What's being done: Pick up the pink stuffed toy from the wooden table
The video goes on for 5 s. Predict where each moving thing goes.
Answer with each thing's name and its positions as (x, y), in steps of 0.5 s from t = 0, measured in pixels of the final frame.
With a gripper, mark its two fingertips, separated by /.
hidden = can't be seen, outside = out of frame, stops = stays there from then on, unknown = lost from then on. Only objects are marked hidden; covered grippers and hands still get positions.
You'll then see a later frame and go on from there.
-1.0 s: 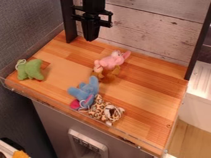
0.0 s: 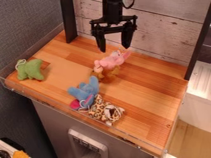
pink stuffed bunny: (112, 61) (112, 61) (112, 56) (107, 55) (102, 54) (104, 44) (105, 33) (101, 21) (76, 14) (68, 10) (71, 16)
brown stuffed monkey: (105, 74) (105, 74) (100, 75) (100, 77) (100, 78) stops
black robot gripper: (103, 52)/(126, 48) (104, 61)/(128, 59) (100, 73)/(121, 74) (99, 73)/(114, 73) (98, 73)/(106, 72) (97, 63)/(105, 63) (96, 52)/(103, 54) (92, 37)/(99, 39) (71, 27)/(80, 28) (61, 21)/(69, 22) (62, 28)/(68, 30)

